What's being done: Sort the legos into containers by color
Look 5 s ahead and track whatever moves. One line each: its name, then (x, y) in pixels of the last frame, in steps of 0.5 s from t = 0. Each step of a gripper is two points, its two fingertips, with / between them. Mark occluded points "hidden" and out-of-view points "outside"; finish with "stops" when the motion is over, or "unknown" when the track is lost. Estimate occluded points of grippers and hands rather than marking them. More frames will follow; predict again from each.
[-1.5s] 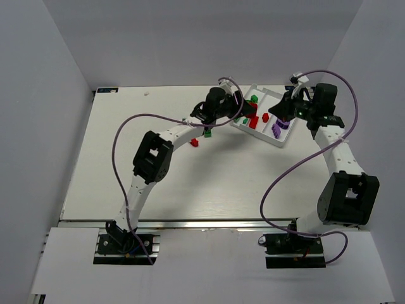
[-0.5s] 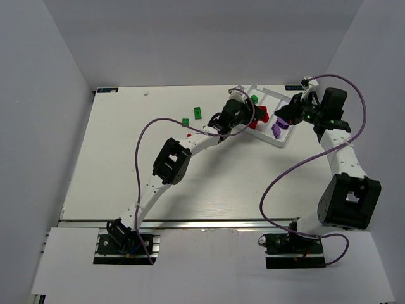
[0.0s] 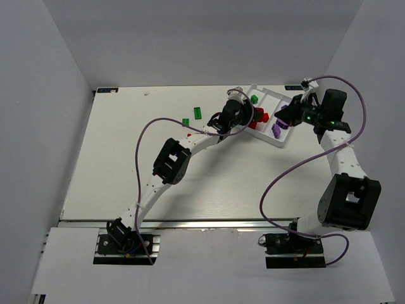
red rectangular lego brick: (260, 115) (260, 118) (261, 121) (261, 123) (261, 123) hidden hidden hidden (261, 123) stops
narrow red lego brick: (193, 140) (193, 140) (193, 140) (193, 140) (193, 140) (194, 135) (196, 129) (205, 121) (245, 106) (266, 102) (269, 107)
robot's left gripper: (254, 116)/(262, 114) (253, 116)/(263, 114) (241, 112)/(241, 112) (167, 126)/(184, 120) (142, 155)/(158, 146) (136, 164)/(152, 152) (137, 166)/(153, 154) (141, 164)/(156, 153) (144, 163)/(160, 153) stops
robot's right gripper: (276, 113)/(276, 113) (275, 114)/(275, 114) (270, 118)/(274, 115) (228, 134)/(233, 126) (189, 141)/(201, 130) (189, 146)/(198, 137) (190, 143)/(194, 140) (215, 108)/(219, 105) (256, 99)/(261, 98) (266, 102)/(270, 102) (258, 102)/(272, 101)

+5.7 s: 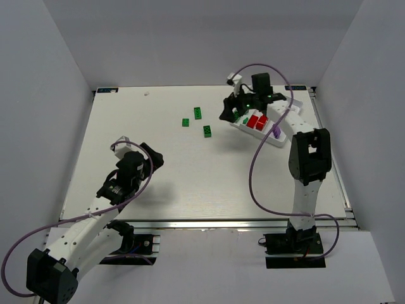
medium green lego brick: (208, 131) (208, 131) (208, 131) (208, 131) (218, 104) (243, 101) (252, 103) (252, 106) stops
robot's left gripper: (145, 166)/(160, 155) (145, 167)/(160, 156) (144, 168)/(160, 157) (144, 169)/(160, 158) (145, 170)/(160, 159) (146, 170)/(161, 159) (147, 172)/(163, 161) (149, 172)/(165, 161) (169, 148)/(171, 148) (178, 124)/(193, 123) (180, 122)/(191, 122)
robot's right gripper: (220, 117)/(229, 107) (206, 130)/(219, 123) (203, 133)/(216, 128) (205, 133)/(211, 130) (221, 105)/(227, 101) (248, 105)/(254, 104) (248, 105)/(254, 104) (245, 105)/(260, 103) (247, 97)/(252, 92) (245, 122)/(249, 117) (245, 125)/(248, 120)

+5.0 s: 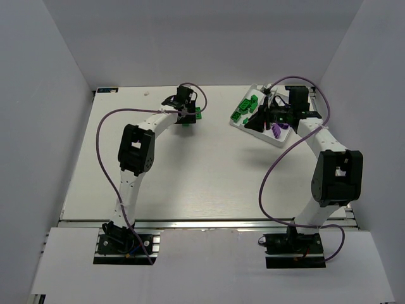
small square green lego: (185, 122) (185, 122) hidden hidden hidden hidden hidden (241, 120) hidden (241, 120) hidden
robot's left gripper: (179, 122)/(191, 122) (182, 122)/(188, 121) (199, 123)/(206, 122) (239, 110)/(245, 110) (241, 112)/(247, 111) (241, 110)/(247, 110) (239, 110)/(248, 109) (209, 112)/(220, 111) (157, 136)/(176, 131) (140, 154)/(158, 146) (136, 160)/(155, 151)
robot's right gripper: (245, 125)/(248, 120) (244, 125)/(248, 120) (249, 122)/(249, 122) (257, 121)/(257, 121) (261, 123)/(261, 123) (260, 124)/(261, 123) (260, 124)/(262, 123) (253, 121)/(261, 112) (219, 112)/(231, 99) (203, 104)/(216, 98) (203, 112)/(214, 108)

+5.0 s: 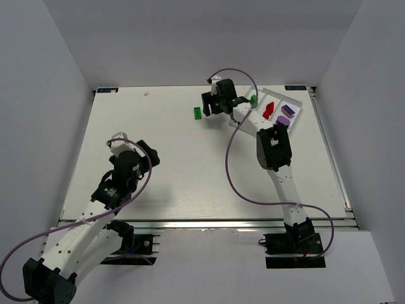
long flat green lego: (197, 113) (197, 113) hidden hidden hidden hidden (193, 112) (194, 106) (242, 95) (250, 106) (249, 110)
robot's right gripper: (204, 112)/(216, 108) (190, 117)/(203, 113) (193, 117)/(200, 115) (192, 118)/(202, 114) (193, 114)/(203, 112) (194, 113)/(201, 112) (192, 115)/(198, 113) (197, 109)/(202, 107) (246, 98)/(252, 97) (248, 106)/(254, 106) (242, 106)/(258, 105)

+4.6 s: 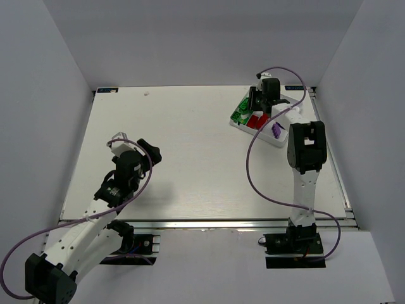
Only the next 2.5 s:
robot's left gripper: (140, 158)/(157, 148) (140, 159)/(157, 149) (142, 158)/(158, 148) (149, 147)/(166, 139) (156, 140)/(172, 133) (157, 140)/(173, 133)
robot's right gripper: (248, 105)/(254, 105) (243, 106)/(258, 105) (247, 95)/(264, 91) (264, 107)/(282, 101) (266, 116)/(285, 111) (267, 118)/(285, 114)

